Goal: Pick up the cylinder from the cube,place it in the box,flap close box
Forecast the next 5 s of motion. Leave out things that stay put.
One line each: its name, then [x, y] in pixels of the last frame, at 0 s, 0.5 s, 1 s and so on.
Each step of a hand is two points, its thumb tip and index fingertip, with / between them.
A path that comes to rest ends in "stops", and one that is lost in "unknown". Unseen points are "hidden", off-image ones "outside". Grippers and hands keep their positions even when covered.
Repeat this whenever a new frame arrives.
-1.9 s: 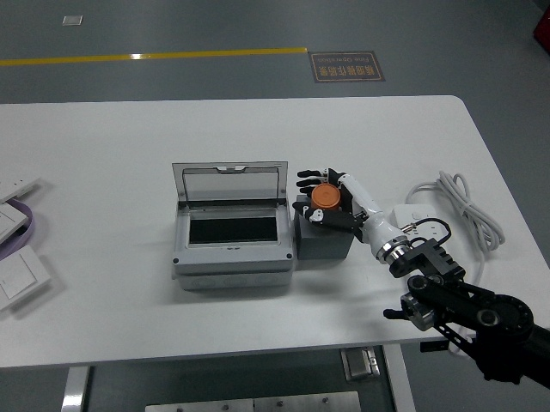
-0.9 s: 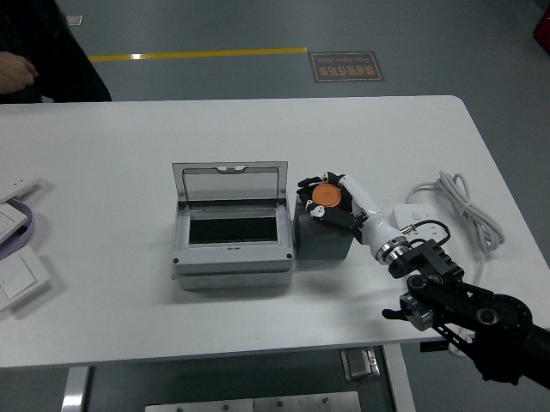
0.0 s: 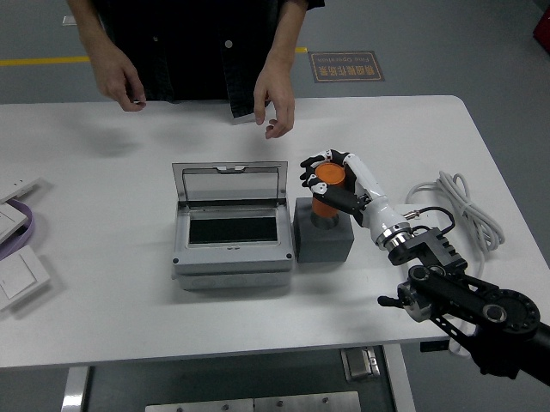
orange cylinder: [327, 190] [290, 180] [248, 202] [232, 215] [232, 224] [232, 231] [238, 239] hidden hidden hidden hidden
transparent hinged box lid: [231, 183] [231, 183] [231, 183] [231, 183] [231, 183] [231, 183] [231, 183] [231, 183] [231, 182] [231, 188] [232, 210]
black and white robot hand: [308, 178]/[301, 166] [262, 162]/[251, 149] [209, 195]/[200, 191] [192, 216]/[185, 214] [196, 229]/[188, 218] [192, 244]/[183, 215] [168, 238]/[164, 190] [161, 194]/[163, 141] [200, 186]/[204, 145] [217, 191]/[223, 156] [215, 213]/[219, 179]
human hand on the left: [142, 100]/[138, 108] [206, 158]/[172, 197] [202, 161]/[175, 202] [202, 162]/[176, 203] [202, 162]/[176, 203] [202, 162]/[177, 204] [203, 162]/[174, 201] [204, 162]/[174, 201] [204, 160]/[176, 203] [204, 162]/[176, 204] [201, 156]/[177, 193]
human hand on the right: [260, 123]/[269, 136] [266, 143]/[290, 163] [263, 156]/[290, 183] [264, 161]/[290, 195] [267, 161]/[290, 199] [269, 161]/[290, 200] [269, 160]/[290, 200] [269, 159]/[290, 199] [269, 158]/[290, 200] [270, 157]/[292, 197] [270, 157]/[293, 187]

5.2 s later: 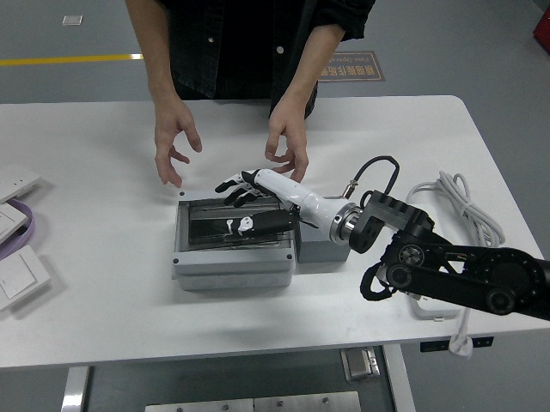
black and white robot hand: [212, 224]/[216, 190] [292, 158]/[296, 134] [416, 89]/[422, 77] [470, 69]/[476, 60] [475, 76]/[482, 67] [482, 79]/[489, 70] [485, 79]/[494, 69] [476, 81]/[486, 68] [465, 89]/[483, 64] [470, 93]/[489, 66] [469, 95]/[487, 70]
human hand on the left: [198, 150]/[179, 185] [149, 96]/[145, 105] [103, 93]/[98, 103] outside outside outside outside outside outside outside outside
human hand on the right: [269, 157]/[292, 183] [266, 112]/[273, 134] outside outside outside outside outside outside outside outside outside

